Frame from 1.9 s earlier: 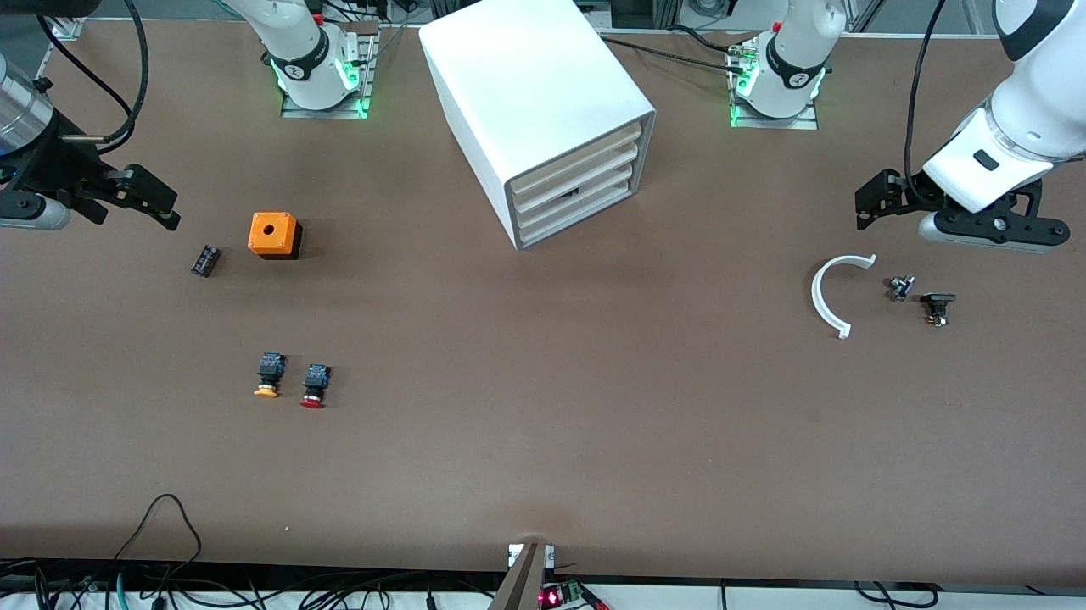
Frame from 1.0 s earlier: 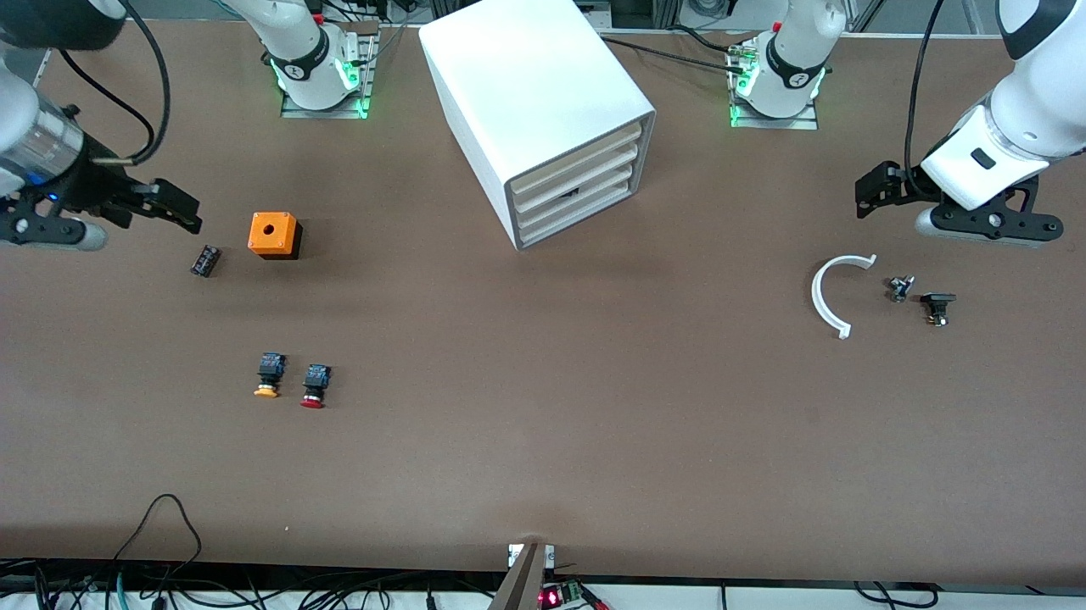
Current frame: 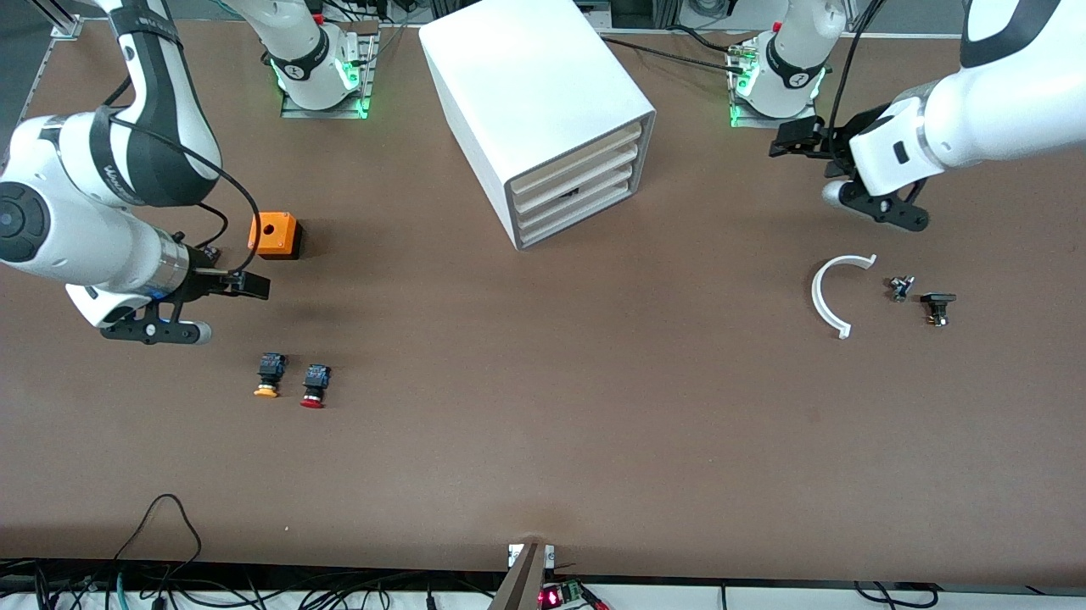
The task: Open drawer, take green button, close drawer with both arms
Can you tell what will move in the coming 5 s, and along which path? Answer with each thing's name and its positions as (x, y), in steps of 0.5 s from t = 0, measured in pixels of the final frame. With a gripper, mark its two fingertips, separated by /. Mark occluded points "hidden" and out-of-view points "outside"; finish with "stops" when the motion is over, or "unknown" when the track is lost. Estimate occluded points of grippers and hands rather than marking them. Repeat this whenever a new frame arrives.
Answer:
white drawer: (551, 169) (551, 169) (551, 169) (551, 169) (551, 169) (551, 169) (562, 181) (580, 202) (599, 223) (606, 233) (608, 237)
robot's left gripper: (774, 151)/(825, 170) (711, 172)/(742, 202) (648, 201)/(672, 231) (627, 204)/(638, 233) (611, 192)/(619, 214) (592, 177)/(598, 193) (591, 183)/(592, 186) (609, 205)/(610, 208) (643, 244)/(644, 247) (658, 262)/(662, 270) (694, 253)/(707, 277)
robot's right gripper: (207, 289)/(262, 293) (249, 301)/(299, 304) (285, 295)/(335, 303) (320, 286)/(370, 302) (353, 280)/(403, 302) (391, 282)/(437, 311) (421, 282)/(463, 315) (469, 261)/(508, 299) (524, 244)/(558, 284) (576, 244)/(607, 282) (601, 246)/(631, 281)

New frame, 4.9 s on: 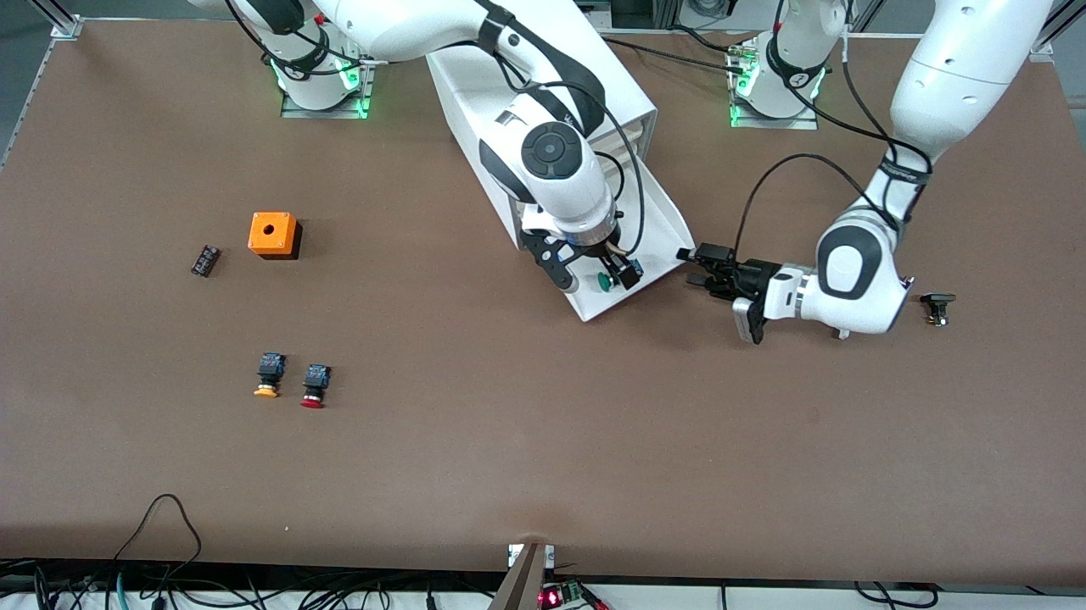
white drawer: (608, 237) (608, 237) (608, 237) (608, 237) (608, 237) (608, 237) (608, 237) (608, 237) (603, 233) (584, 208) (564, 184)
green button: (616, 273) (616, 275) (616, 278) (614, 281) (580, 303) (476, 343) (391, 374) (370, 381) stops
robot's left gripper: (678, 255)/(687, 277) (737, 248)/(762, 269) (764, 253)/(803, 269) (808, 260)/(865, 276) (820, 282)/(882, 290) (752, 315)/(807, 304) (684, 328)/(728, 309) (643, 316)/(681, 296) (628, 302)/(667, 284) (604, 278)/(644, 263) (576, 243)/(616, 229)
robot's right gripper: (596, 246)/(626, 281) (611, 252)/(639, 284) (617, 263)/(636, 287) (618, 272)/(630, 286) (583, 291)/(599, 305) (472, 327)/(493, 334) (376, 365)/(397, 364) (363, 371)/(381, 371) (351, 374)/(369, 375) (336, 377)/(372, 379) (255, 383)/(303, 386)

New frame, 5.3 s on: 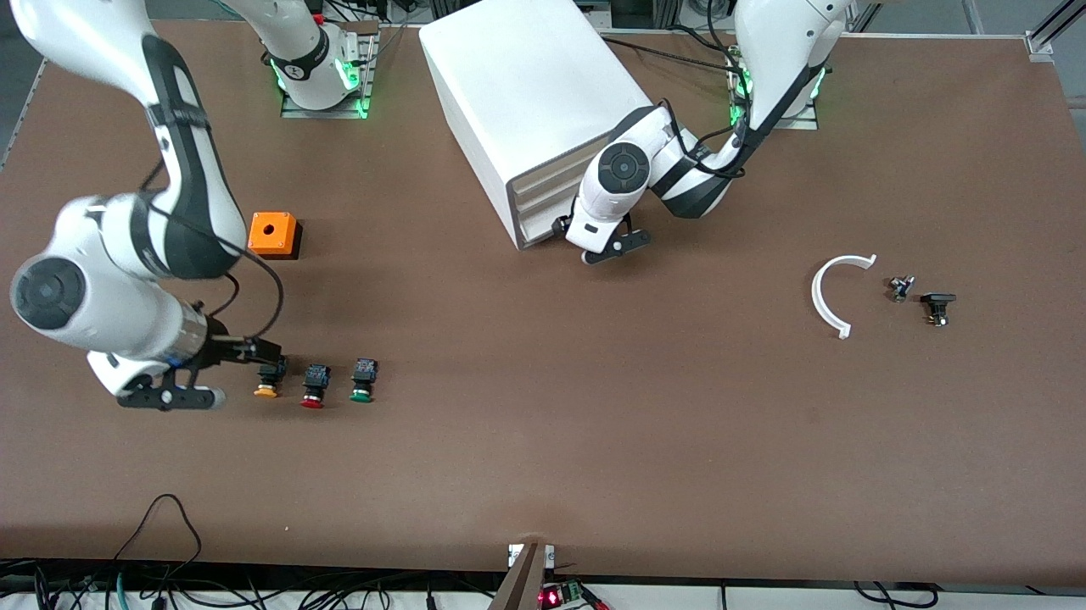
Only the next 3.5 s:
robot's left gripper: (565, 231)/(604, 216) (558, 218)/(597, 203) (558, 218)/(597, 202) (569, 224)/(611, 208) (646, 245)/(697, 235) (708, 251)/(766, 251) (832, 253)/(895, 262) (901, 230)/(971, 240)
robot's right gripper: (218, 357)/(271, 359) (169, 278)/(227, 281) (151, 245)/(211, 247) (114, 224)/(179, 227) (100, 221)/(166, 226) (101, 218)/(168, 221) (89, 215)/(159, 218) (86, 214)/(156, 217)

